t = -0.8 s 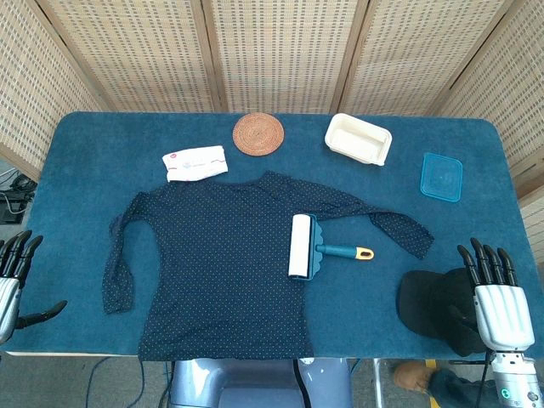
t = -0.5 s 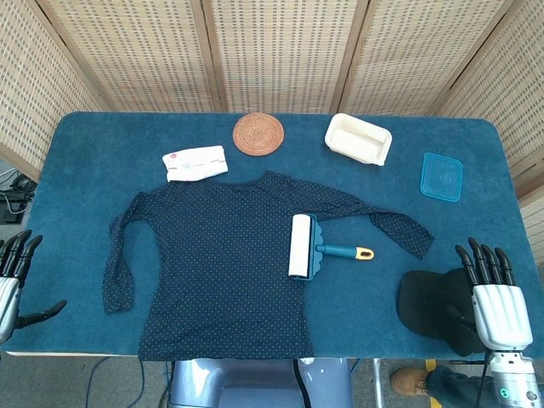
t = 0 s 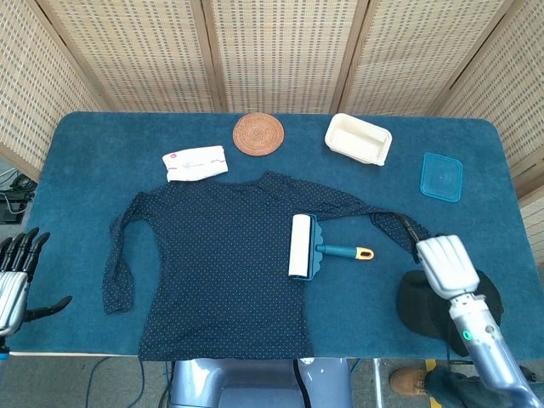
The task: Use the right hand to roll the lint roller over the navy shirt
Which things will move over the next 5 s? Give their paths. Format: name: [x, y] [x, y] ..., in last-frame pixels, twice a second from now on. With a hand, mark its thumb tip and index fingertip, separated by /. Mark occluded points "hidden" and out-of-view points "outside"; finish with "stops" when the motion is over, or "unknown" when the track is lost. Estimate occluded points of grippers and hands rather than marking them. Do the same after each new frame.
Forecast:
teal lint roller: [316, 248] [316, 248] [316, 248] [316, 248] [316, 248] [316, 247] [304, 234] [286, 224] [259, 233] [274, 235] [316, 225]
left robot hand: [71, 298]/[48, 233] [71, 291]/[48, 227] [71, 288]/[49, 225] [71, 290]/[49, 226] [71, 289]/[50, 226] [73, 289]/[52, 226] stops
right robot hand: [416, 259]/[400, 215] [346, 243]/[332, 196] [337, 269]/[330, 231] [342, 260]/[337, 233] [337, 262]/[332, 239] [336, 260]/[331, 239] [327, 246]/[320, 226] [300, 235]/[294, 215] [274, 231]/[266, 214] [291, 232]/[288, 215] [333, 228]/[330, 207]

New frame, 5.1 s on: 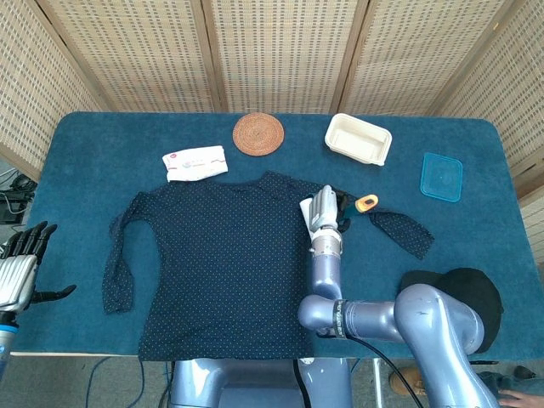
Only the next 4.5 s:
teal lint roller: [328, 221] [292, 232] [257, 247] [257, 248] [286, 237] [270, 246] [250, 257] [286, 241] [304, 241] [306, 242]
right robot hand: [344, 226]/[342, 205] [311, 232]/[305, 213] [278, 249]/[270, 230] [280, 250]/[271, 232] [308, 240]/[299, 222] [293, 249]/[284, 231] [274, 258]/[264, 241] [311, 245]/[302, 227] [333, 239]/[325, 218] [346, 225]/[331, 177]

